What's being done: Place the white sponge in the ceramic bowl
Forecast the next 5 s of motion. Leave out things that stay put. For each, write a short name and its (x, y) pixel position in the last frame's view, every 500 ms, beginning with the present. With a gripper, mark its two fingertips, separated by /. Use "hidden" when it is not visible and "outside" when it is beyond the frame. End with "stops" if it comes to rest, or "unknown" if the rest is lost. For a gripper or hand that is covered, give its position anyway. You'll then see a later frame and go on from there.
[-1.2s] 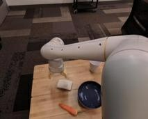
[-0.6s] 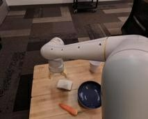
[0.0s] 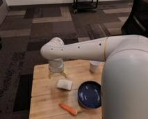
robot's right gripper: (52, 78)/(67, 76) (52, 77)/(67, 76) (52, 77)/(67, 76) (52, 77)/(67, 76) (52, 77)/(67, 76) (52, 78)/(67, 76) (54, 80)/(67, 75) (56, 85)/(65, 75) (61, 89)/(65, 76) (61, 89)/(65, 76) (63, 89)/(67, 76)

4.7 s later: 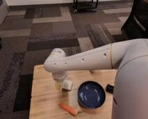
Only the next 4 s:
white sponge: (65, 85) (65, 85) (65, 85) (65, 85) (65, 84) (67, 82) (72, 79) (81, 84) (89, 91)
robot's right gripper: (61, 89)/(65, 76) (64, 89)/(68, 76) (64, 89)/(66, 76) (64, 90)/(66, 78) (65, 89)/(66, 79) (67, 82)/(67, 80) (70, 76)/(71, 75) (80, 81)/(81, 80) (91, 90)/(92, 89)

